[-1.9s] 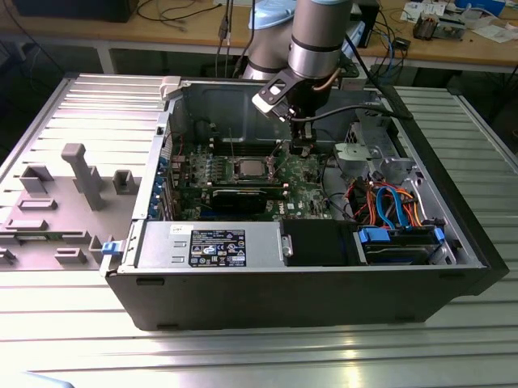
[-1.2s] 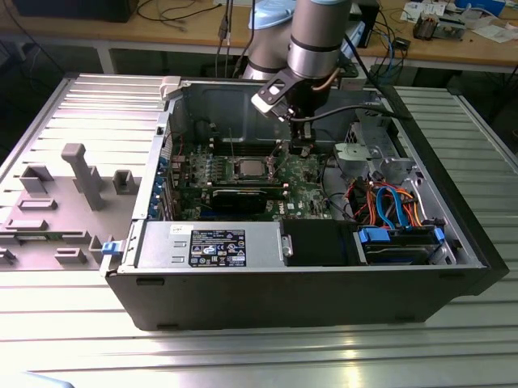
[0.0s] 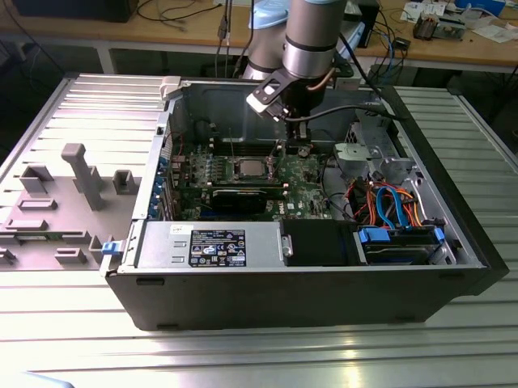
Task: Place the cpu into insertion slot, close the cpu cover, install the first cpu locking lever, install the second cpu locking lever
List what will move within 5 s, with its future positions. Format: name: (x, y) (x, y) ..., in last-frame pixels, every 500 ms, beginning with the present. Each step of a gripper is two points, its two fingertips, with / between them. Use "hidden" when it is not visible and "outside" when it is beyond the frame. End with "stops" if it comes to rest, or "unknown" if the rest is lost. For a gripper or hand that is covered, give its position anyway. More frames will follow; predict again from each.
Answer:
metal CPU cover: (272, 157) (271, 157) (271, 157) (271, 157) (271, 156) (270, 156) (270, 156) (269, 156) (269, 156) (259, 163) (252, 167)
metal CPU locking lever: (280, 162) (279, 161) (278, 161) (278, 160) (277, 160) (275, 160) (274, 160) (273, 160) (272, 159) (261, 168) (255, 175)
gripper: (290, 153)/(290, 152) (289, 153)/(289, 152) (287, 152)/(287, 152) (286, 152)/(286, 152) (284, 152)/(284, 152) (283, 152)/(283, 152) (282, 152)/(282, 152) (281, 152)/(281, 152) stops

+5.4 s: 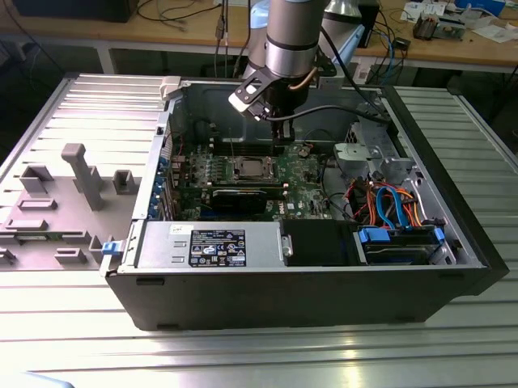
gripper: (277, 152)/(277, 152) (277, 152)/(277, 152) (276, 152)/(276, 152) (271, 153)/(271, 152) (266, 153)/(266, 153) (259, 154)/(259, 154) (255, 156)/(255, 156) (251, 159)/(251, 159) (245, 161)/(245, 161) (243, 164)/(243, 163) (242, 167)/(242, 167)

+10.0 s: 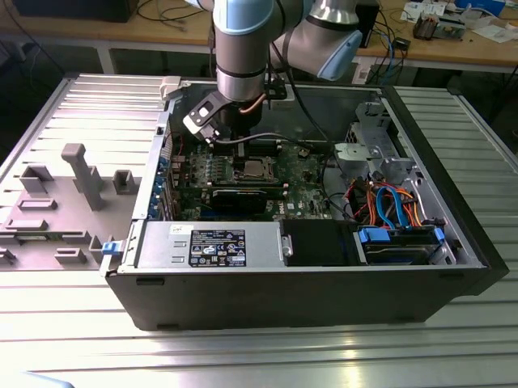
gripper: (239, 167)/(239, 167) (239, 167)/(239, 167) (239, 166)/(239, 166) (238, 168)/(238, 167) (238, 166)/(238, 166) (238, 164)/(238, 164) (242, 164)/(242, 164) (251, 164)/(251, 164) stops

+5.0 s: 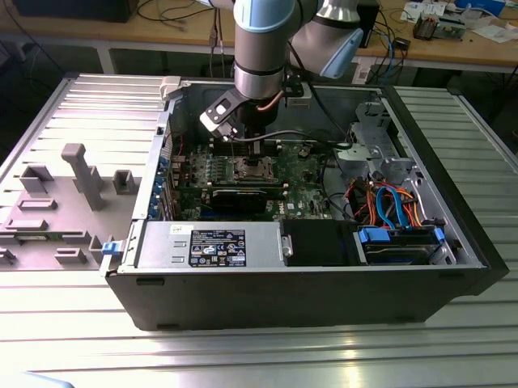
gripper: (252, 164)/(252, 164) (252, 161)/(252, 161) (252, 157)/(252, 157) (253, 152)/(253, 151) (253, 146)/(253, 146) stops

